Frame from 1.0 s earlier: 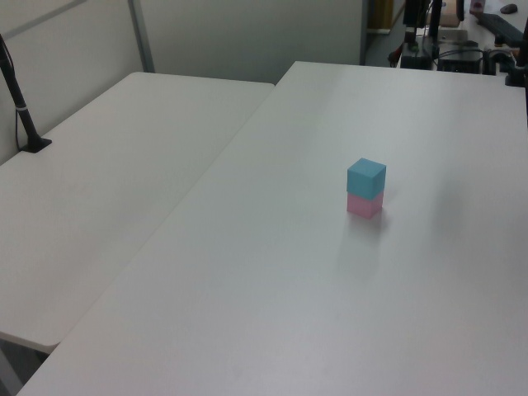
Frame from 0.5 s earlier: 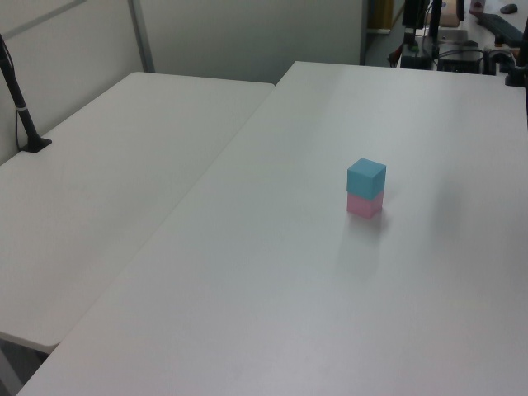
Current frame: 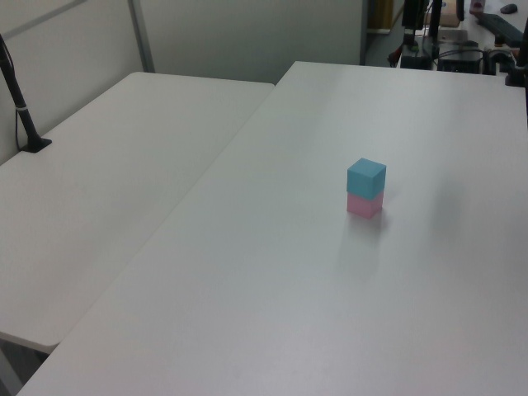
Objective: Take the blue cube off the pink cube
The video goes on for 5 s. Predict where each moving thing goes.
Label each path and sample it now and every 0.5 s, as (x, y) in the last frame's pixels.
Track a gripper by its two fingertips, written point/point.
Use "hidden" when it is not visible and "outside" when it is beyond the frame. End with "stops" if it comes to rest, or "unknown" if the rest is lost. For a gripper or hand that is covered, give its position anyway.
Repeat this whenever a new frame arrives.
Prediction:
blue cube: (366, 178) (366, 178) (366, 178) (366, 178) (366, 178) (366, 178) (366, 178) (366, 178) (366, 178) (364, 181) (358, 162)
gripper: (418, 30)/(409, 44) (417, 31)/(408, 46) (416, 34)/(407, 49) (416, 34)/(407, 49) (420, 39)/(412, 54) (413, 68)/(401, 83) (396, 121)/(379, 137) (381, 152)/(364, 169) (380, 159)/(362, 177) (373, 173)/(360, 187) (365, 157)/(355, 167)

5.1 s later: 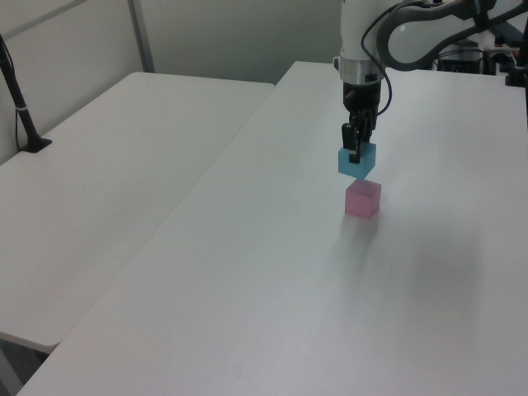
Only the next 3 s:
blue cube: (357, 159) (350, 156) (344, 158) stops
gripper: (365, 154)/(355, 164) (356, 149)/(351, 160) (349, 151)/(345, 161) (350, 138)/(342, 154) (375, 96)/(365, 112) (415, 50)/(399, 64) (428, 38)/(415, 51)

